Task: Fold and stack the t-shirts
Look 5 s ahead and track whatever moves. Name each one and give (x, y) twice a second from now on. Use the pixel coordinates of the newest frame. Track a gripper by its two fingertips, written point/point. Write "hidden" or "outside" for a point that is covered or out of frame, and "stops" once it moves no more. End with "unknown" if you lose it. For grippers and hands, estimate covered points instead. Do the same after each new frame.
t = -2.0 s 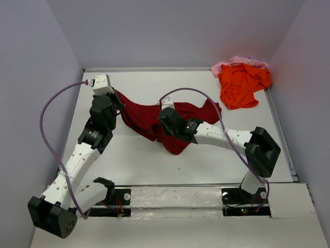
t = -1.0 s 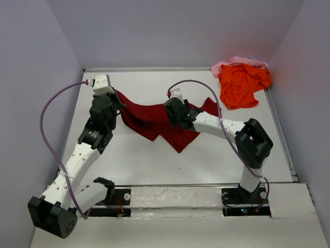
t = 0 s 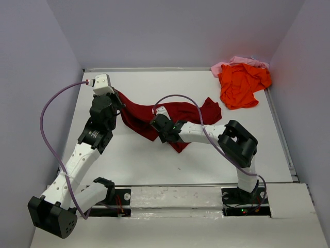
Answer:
robot's left gripper: (116, 91)/(116, 91) (116, 91)/(116, 91) (116, 91)/(116, 91) (116, 91)/(116, 91) (117, 91)/(117, 91) (117, 91)/(117, 91) (117, 91)/(117, 91) (118, 91)/(118, 91) (120, 91)/(120, 91) (84, 82)/(84, 82) (70, 75)/(70, 75)
robot's right gripper: (164, 136)/(171, 133) (166, 134)/(172, 131) (164, 130)/(171, 127) (167, 130)/(173, 127) (168, 130)/(173, 128) (171, 129)/(174, 128) (173, 128)/(173, 128) (175, 127)/(175, 127) (198, 97)/(198, 97) (241, 90)/(241, 90) (266, 70)/(266, 70)

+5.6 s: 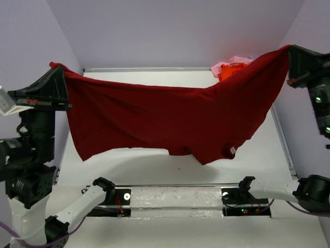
dark red t-shirt: (174, 113) (168, 107) (167, 96) (175, 99) (176, 122) (161, 131) (165, 125) (165, 126) (164, 129) (163, 131) (163, 132)
robot's left gripper: (66, 61)/(66, 61) (112, 58)/(112, 58) (111, 51)/(111, 51) (67, 82)/(67, 82) (70, 27)/(70, 27) (108, 59)/(108, 59) (115, 78)/(115, 78) (116, 79)/(116, 79) (115, 81)/(115, 81) (115, 83)/(115, 83) (114, 89)/(114, 89)
robot's right gripper: (285, 40)/(285, 40) (225, 49)/(225, 49) (230, 43)/(230, 43) (282, 67)/(282, 67) outside (215, 49)/(215, 49) (210, 65)/(210, 65) (209, 74)/(209, 74) (216, 86)/(216, 86) (215, 107)/(215, 107) (214, 119)/(214, 119)

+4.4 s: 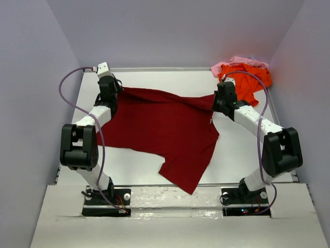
robot's left gripper: (115, 82)/(115, 82) (114, 88)/(114, 88) (111, 94)/(111, 94) (111, 98)/(111, 98) (110, 105)/(110, 105) (103, 103)/(110, 100) (110, 91)/(116, 87) (120, 92)/(125, 89) (121, 93)/(126, 91) (121, 92)/(126, 90) (123, 89)/(127, 86)
robot's right gripper: (215, 106)/(215, 106) (215, 118)/(215, 118) (206, 120)/(219, 122) (204, 114)/(217, 117) (202, 108)/(216, 111) (201, 108)/(215, 110) (197, 102)/(210, 105) (191, 100)/(203, 102) (190, 102)/(198, 104) (186, 105)/(193, 107) (188, 107)/(188, 107)

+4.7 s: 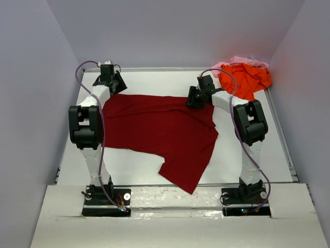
robot's left gripper: (122, 90)/(126, 87) (123, 89)/(128, 86) (124, 89)/(128, 86) (124, 89)/(129, 86) (125, 88)/(129, 86) (125, 88)/(129, 86) (125, 88)/(130, 86) (125, 88)/(130, 86) (125, 88)/(130, 86) (125, 88)/(129, 86) (125, 96)/(129, 94)
robot's right gripper: (185, 105)/(192, 107) (188, 107)/(188, 107) (190, 107)/(190, 107) (179, 124)/(182, 124) (175, 130)/(185, 128) (176, 105)/(186, 104) (187, 109)/(197, 108) (197, 101)/(207, 102) (202, 99)/(212, 99) (203, 87)/(212, 88) (200, 89)/(210, 90)

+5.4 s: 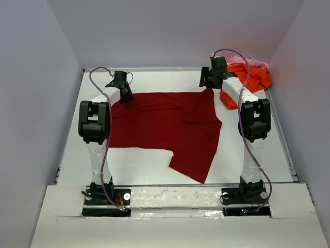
dark red t-shirt: (167, 127) (167, 127) (166, 125) (165, 123) (165, 122) (165, 122) (165, 122) (165, 122) (166, 117) stops
robot's left gripper: (127, 101)/(131, 99) (124, 102)/(128, 100) (113, 101)/(117, 99) (112, 99)/(115, 97) (111, 95)/(114, 93) (110, 92)/(114, 90) (114, 96)/(117, 94) (118, 102)/(122, 101) (117, 98)/(121, 97) (114, 96)/(118, 94) (112, 82)/(116, 80)
robot's right gripper: (200, 85)/(209, 86) (197, 94)/(206, 95) (197, 90)/(206, 92) (198, 86)/(207, 87) (194, 83)/(203, 85) (194, 79)/(203, 81) (197, 90)/(206, 91) (197, 97)/(206, 99) (196, 90)/(204, 93) (195, 87)/(204, 89) (200, 92)/(210, 94)

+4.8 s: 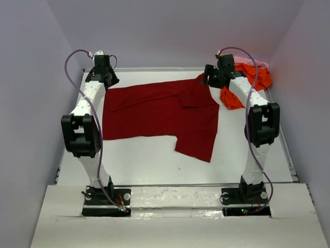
robot's left gripper: (111, 83)/(115, 81) (118, 93)/(123, 92) (123, 95)/(128, 94) (123, 94)/(127, 92) (123, 94)/(127, 92) (125, 104)/(130, 103) (114, 131)/(118, 128) (107, 138)/(110, 135) (106, 142)/(115, 134) (104, 141)/(114, 132) (104, 139)/(113, 130)
robot's right gripper: (200, 84)/(210, 86) (187, 129)/(198, 129) (197, 135)/(208, 138) (203, 156)/(213, 160) (207, 157)/(207, 157) (204, 148)/(204, 148) (202, 138)/(202, 138) (200, 135)/(200, 135) stops

